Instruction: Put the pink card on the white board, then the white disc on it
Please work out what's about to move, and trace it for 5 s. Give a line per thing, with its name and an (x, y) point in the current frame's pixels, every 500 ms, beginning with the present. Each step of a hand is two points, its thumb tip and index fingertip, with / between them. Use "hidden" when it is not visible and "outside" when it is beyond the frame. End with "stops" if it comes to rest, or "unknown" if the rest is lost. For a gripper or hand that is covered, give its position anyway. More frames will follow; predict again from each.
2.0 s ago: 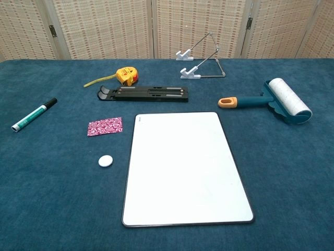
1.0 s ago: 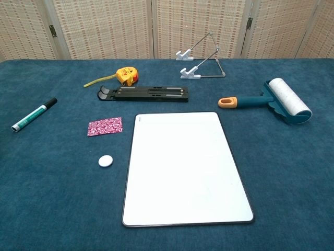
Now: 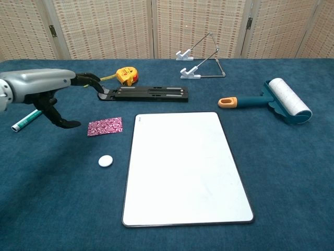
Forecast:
pink patterned card: (105, 127) (105, 127) (105, 127) (105, 127) (105, 127) (105, 128) (108, 125) (136, 127) (166, 146) (172, 154) (172, 154)
five-fingered robot hand: (79, 124)/(103, 93) (98, 131)/(115, 106) (99, 136)/(112, 113) (99, 138)/(111, 117) (101, 137)/(111, 119) (102, 137)/(111, 120) (103, 134)/(114, 116) (129, 138)/(145, 115) (157, 157)/(176, 134) (165, 158)/(185, 128) (134, 150)/(150, 129)

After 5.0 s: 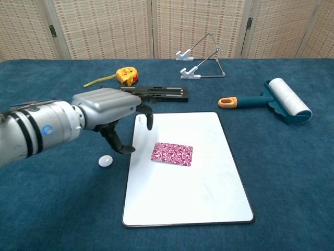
white disc: (105, 161) (105, 161) (105, 161) (105, 161) (106, 161) (115, 153) (148, 148) (168, 149) (174, 150) stops
five-fingered robot hand: (134, 150)/(150, 129) (103, 163)/(119, 144) (102, 167)/(114, 152) (101, 168)/(111, 155) (102, 168)/(111, 156) (111, 160)/(120, 148) (145, 155)/(153, 142) (164, 155)/(171, 143) (171, 154)/(179, 139) (154, 145)/(172, 115) (85, 117)/(99, 85)

